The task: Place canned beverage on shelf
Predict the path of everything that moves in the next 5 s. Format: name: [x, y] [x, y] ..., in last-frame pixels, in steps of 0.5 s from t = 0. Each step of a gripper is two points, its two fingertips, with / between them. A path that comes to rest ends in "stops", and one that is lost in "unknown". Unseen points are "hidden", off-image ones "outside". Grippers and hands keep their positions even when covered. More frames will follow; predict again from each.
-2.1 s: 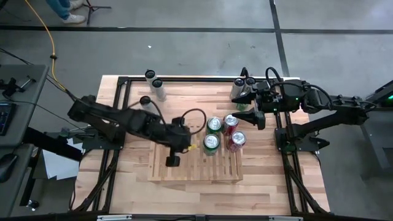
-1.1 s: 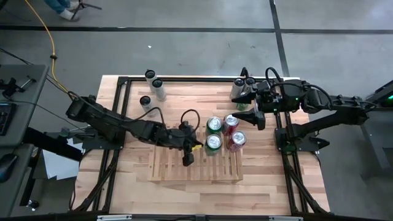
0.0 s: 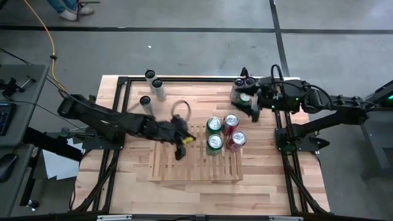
green soda can: [243, 102] [243, 102] [243, 102] [245, 101] [247, 99] [242, 100] [226, 106] [225, 162] [219, 172] [215, 170] [216, 166]
robot's left gripper: [195, 137]/[195, 137] [164, 98]/[164, 98] [169, 100]/[169, 100] stops
robot's right gripper: [231, 100]/[235, 89] [252, 99]/[264, 97] [242, 95]/[253, 95] [239, 98]/[251, 96] [241, 100]/[250, 97] [248, 92]/[257, 88] [234, 110]/[235, 97] [229, 167]/[226, 151] [216, 173]/[220, 159] [214, 168]/[224, 159] [212, 167]/[222, 158]

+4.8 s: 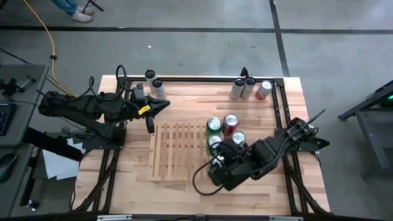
robot's left gripper: [170, 102]/[170, 102] [170, 102]/[170, 102] [170, 102]/[170, 102] [170, 102]/[170, 102] [170, 102]/[170, 102] [170, 102]/[170, 102] [169, 106]/[169, 106] [160, 87]/[162, 92] [144, 88]/[155, 92] [137, 98]/[149, 100] [140, 99]/[152, 101]
robot's right gripper: [213, 167]/[223, 158] [211, 165]/[221, 156] [210, 166]/[222, 156] [209, 166]/[222, 155] [208, 164]/[221, 153] [208, 159]/[220, 147] [214, 115]/[228, 106] [219, 83]/[232, 73] [236, 57]/[248, 46] [232, 56]/[244, 48] [232, 57]/[243, 49]

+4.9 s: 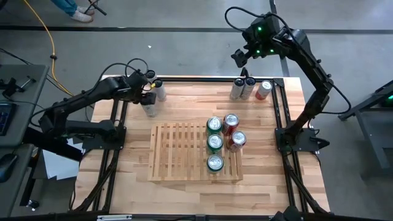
slim silver can with black lid: [148, 107] [148, 107] [148, 107] [148, 107] [149, 106] [155, 103] [168, 97] [181, 90] [186, 89] stops
robot's left gripper: [140, 99]/[151, 100] [142, 101]/[152, 105] [144, 95]/[148, 106] [145, 96]/[146, 108] [146, 96]/[147, 105] [143, 97]/[145, 106] [151, 78]/[155, 87] [170, 83]/[175, 91] [175, 83]/[179, 91] [176, 82]/[180, 92] [159, 69]/[165, 80]
robot's right gripper: [232, 57]/[243, 49] [232, 57]/[243, 49] [233, 58]/[244, 50] [233, 58]/[244, 51] [233, 58]/[244, 51] [227, 66]/[236, 58] [209, 88]/[210, 75] [186, 96]/[189, 80] [180, 97]/[184, 81] [182, 92]/[185, 82] [186, 90]/[189, 80]

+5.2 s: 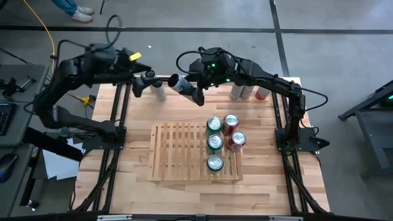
slim silver can with black lid: [184, 88] [182, 103] [181, 115] [181, 113] [183, 113] [184, 115] [185, 117] [189, 120] [196, 124] stops
robot's left gripper: [151, 69]/[157, 79] [147, 73]/[151, 80] [163, 82]/[167, 92] [168, 95]/[170, 108] [178, 97]/[180, 111] [177, 99]/[179, 109] [174, 98]/[175, 108] [191, 109]/[192, 119] [196, 112]/[196, 123] [196, 109]/[196, 125] [194, 105]/[194, 121]
robot's right gripper: [180, 91]/[182, 82] [175, 108]/[176, 99] [176, 116]/[177, 107] [177, 114]/[178, 104] [178, 114]/[178, 105] [178, 116]/[179, 105] [195, 99]/[197, 87] [211, 88]/[216, 76] stops

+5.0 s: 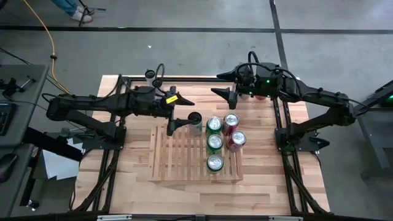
slim silver can with black lid: [159, 90] [159, 90] hidden [159, 90] [159, 90] [159, 90] [154, 92] [157, 97] [163, 100] stops
robot's left gripper: [194, 105]/[194, 121] [175, 81]/[180, 95] [160, 72]/[170, 78] [150, 78]/[161, 79] [154, 80]/[165, 83] [155, 83]/[162, 86] [145, 88]/[153, 89] [151, 92]/[159, 91] [153, 96]/[163, 94] [154, 95]/[164, 95] [150, 97]/[160, 99]
robot's right gripper: [211, 89]/[216, 77] [214, 83]/[222, 73] [217, 82]/[225, 74] [218, 80]/[227, 72] [220, 82]/[229, 74] stops

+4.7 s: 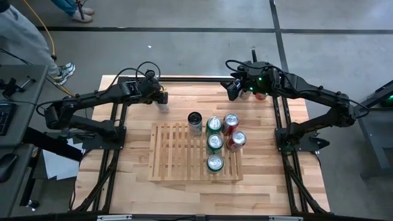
slim silver can with black lid: [162, 101] [162, 102] [162, 102] [162, 102] [162, 102] [162, 102] [162, 102] [161, 102] [163, 98] [172, 83] [181, 68]
robot's left gripper: [153, 96]/[163, 97] [150, 97]/[160, 98] [156, 94]/[166, 96] [157, 92]/[168, 95] [160, 78]/[169, 88] [164, 86]/[165, 100] [162, 89]/[161, 103] [162, 91]/[160, 102] [155, 91]/[160, 98] [151, 78]/[160, 82] [165, 59]/[173, 59]
robot's right gripper: [221, 83]/[230, 75] [221, 82]/[230, 75] [221, 82]/[230, 75] [221, 82]/[230, 75] [221, 82]/[230, 75] [220, 83]/[229, 77] [218, 86]/[227, 79] [218, 86]/[227, 79] [217, 85]/[227, 79] [211, 86]/[218, 79] [201, 81]/[208, 70]

